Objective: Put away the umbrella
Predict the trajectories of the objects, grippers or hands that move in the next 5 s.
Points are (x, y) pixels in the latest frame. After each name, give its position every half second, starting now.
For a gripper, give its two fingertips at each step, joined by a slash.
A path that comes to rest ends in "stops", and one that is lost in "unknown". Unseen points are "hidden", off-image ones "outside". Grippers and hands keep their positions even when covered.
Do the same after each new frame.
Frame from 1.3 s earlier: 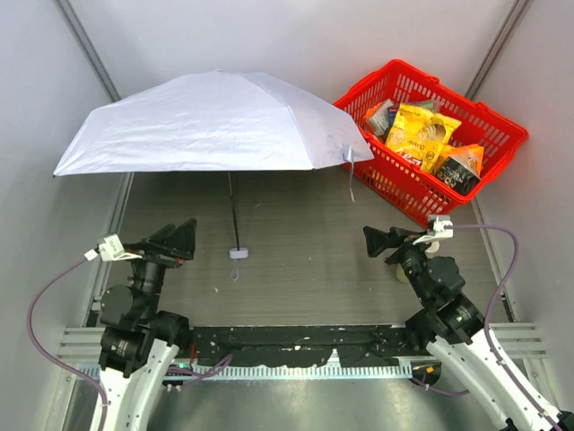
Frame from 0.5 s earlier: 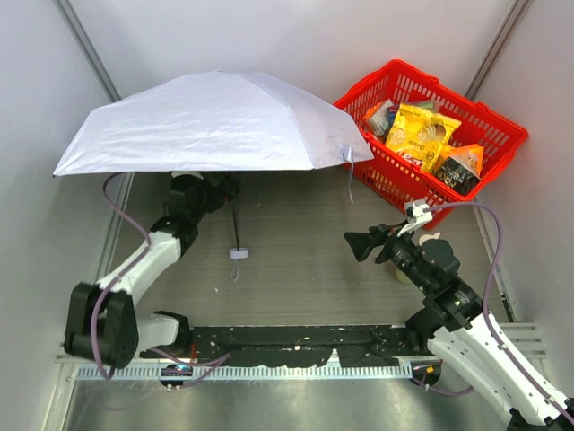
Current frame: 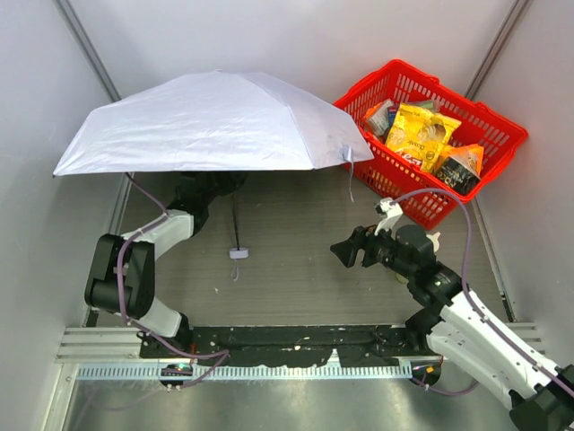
lavender umbrella: (215, 130) (215, 110) (214, 89) (214, 81) (215, 93) (186, 94) (182, 99) stops
robot's left gripper: (237, 174)/(245, 171) (247, 152)/(249, 152) (259, 138)/(259, 138) (260, 153)/(260, 154) (257, 153)/(257, 154) (250, 155)/(255, 151) (203, 152)/(210, 128) (202, 109)/(200, 92) (198, 107)/(195, 89) (190, 85)/(189, 70) (196, 80)/(197, 70)
robot's right gripper: (332, 247)/(351, 241) (301, 252)/(321, 242) (260, 223)/(280, 215) (248, 215)/(257, 208) (235, 207)/(235, 207) (241, 201)/(243, 200) (248, 202)/(250, 202) stops

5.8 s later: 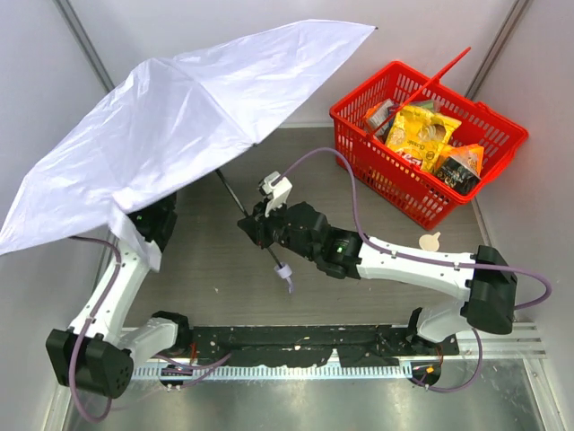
lavender umbrella: (181, 133) (223, 123) (268, 113) (251, 102) (253, 139) (250, 165) (249, 175) (266, 161) (280, 150) (291, 158) (295, 183)
robot's left gripper: (190, 117)/(190, 113) (233, 151)/(233, 147) (267, 196)/(267, 195) (259, 209)/(266, 204) (224, 204)/(242, 200) (181, 149)/(206, 128) (209, 152)/(220, 133) (229, 132)/(233, 124) (244, 105)/(245, 105) (257, 143)/(258, 144) (271, 146)/(272, 146)
robot's right gripper: (241, 219)/(243, 218) (259, 236)/(260, 234) (260, 209)/(262, 208) (267, 180)/(269, 179) (292, 211)/(294, 210) (302, 241)/(303, 240) (302, 242)/(303, 240) (303, 240)/(305, 239) (291, 227)/(292, 226) (273, 212)/(289, 203) (309, 223)/(330, 223)

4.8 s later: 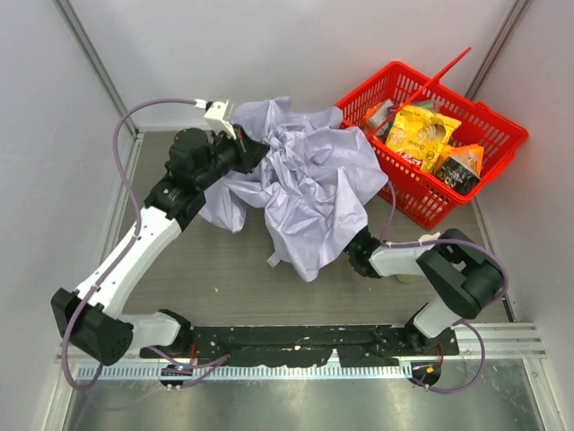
lavender umbrella: (296, 181) (293, 185) (282, 184) (277, 190) (276, 191) (274, 204) (274, 218) (276, 226) (275, 226) (279, 222) (285, 226)
robot's left gripper: (269, 146)/(270, 146) (269, 151)/(270, 151) (258, 151)/(259, 150) (261, 158)/(262, 158) (270, 159)/(271, 159) (238, 155)/(258, 155) (226, 186)/(250, 188) (269, 186)/(284, 193) (267, 183)/(284, 185) (275, 183)/(276, 183) (260, 177)/(261, 177)
robot's right gripper: (289, 224)/(308, 217) (334, 262)/(356, 265) (330, 213)/(350, 204) (272, 191)/(290, 173) (262, 179)/(269, 166) (267, 187)/(269, 184) (275, 198)/(276, 195) (271, 204)/(272, 201) (268, 207)/(270, 204) (269, 213)/(272, 207) (293, 207)/(316, 191)

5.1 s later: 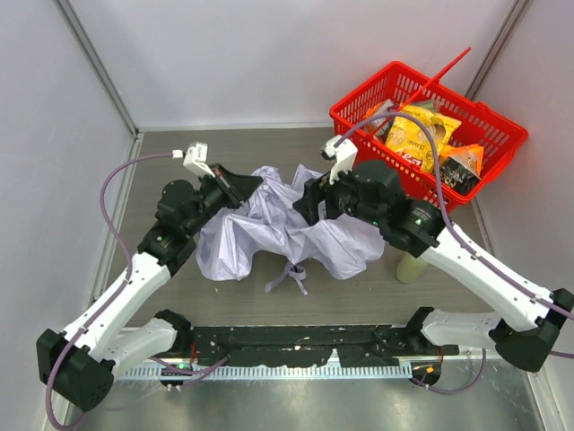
lavender umbrella: (285, 226) (260, 213) (258, 212) (272, 219) (278, 225) (278, 228) (278, 237) (265, 237) (244, 234) stops
robot's left gripper: (258, 177)/(259, 176) (226, 175)/(227, 175) (219, 175)/(220, 175) (244, 185)/(245, 185) (256, 191)/(257, 191) (255, 192)/(256, 192) (270, 199)/(271, 199) (270, 200)/(271, 200) (220, 201)/(221, 201) (222, 204)/(223, 203) (243, 200)/(244, 200)
robot's right gripper: (294, 204)/(318, 189) (233, 242)/(251, 222) (235, 253)/(239, 249) (277, 240)/(277, 240) (272, 251)/(285, 237) (330, 233)/(346, 222) (303, 230)/(303, 230) (289, 222)/(299, 213) (254, 243)/(272, 220) (232, 239)/(251, 218) (234, 230)/(249, 208)

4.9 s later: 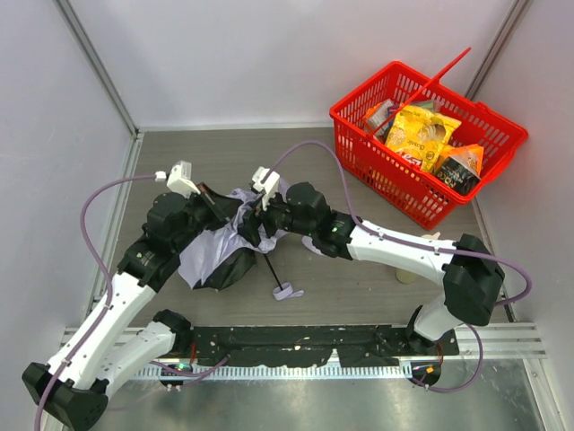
lavender umbrella: (242, 236) (246, 236) (232, 215) (225, 203) (225, 205) (227, 211) (226, 210) (227, 206) (236, 216) (249, 234) (253, 227)
robot's left gripper: (242, 201)/(242, 200) (247, 201)/(248, 201) (214, 178)/(215, 178) (206, 170)/(207, 169) (203, 166)/(205, 165) (194, 168)/(195, 167) (195, 176)/(196, 175) (198, 170)/(199, 169) (219, 181)/(220, 180) (238, 193)/(239, 192) (249, 185)/(250, 185)
robot's right gripper: (234, 231)/(249, 208) (243, 232)/(259, 209) (259, 228)/(282, 228) (232, 238)/(248, 247) (221, 252)/(231, 259) (239, 276)/(239, 276) (237, 259)/(244, 258) (242, 263)/(248, 268) (268, 273)/(269, 271) (284, 286)/(286, 279) (263, 278)/(266, 275)

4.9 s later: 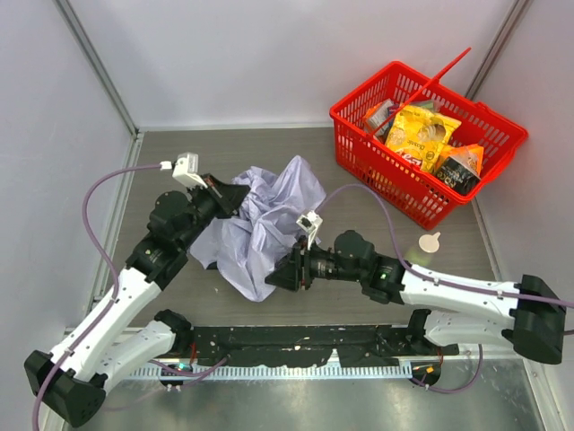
lavender umbrella: (255, 227) (242, 226) (221, 234) (211, 236) (219, 225) (224, 212) (223, 202) (224, 206) (224, 209) (224, 211) (228, 218)
robot's left gripper: (247, 185)/(248, 185) (243, 183)/(244, 182) (198, 195)/(199, 194) (194, 190)/(195, 189) (207, 196)/(208, 196) (198, 176)/(199, 175) (198, 167)/(200, 166) (196, 171)/(197, 170) (190, 168)/(191, 167) (195, 172)/(196, 171) (204, 182)/(205, 181)
robot's right gripper: (265, 280)/(269, 275) (268, 269)/(280, 260) (243, 242)/(265, 224) (229, 265)/(252, 242) (278, 201)/(287, 194) (261, 252)/(280, 250) (226, 244)/(249, 245) (271, 233)/(272, 233) (275, 267)/(293, 259) (253, 219)/(259, 217) (257, 212)/(257, 212)

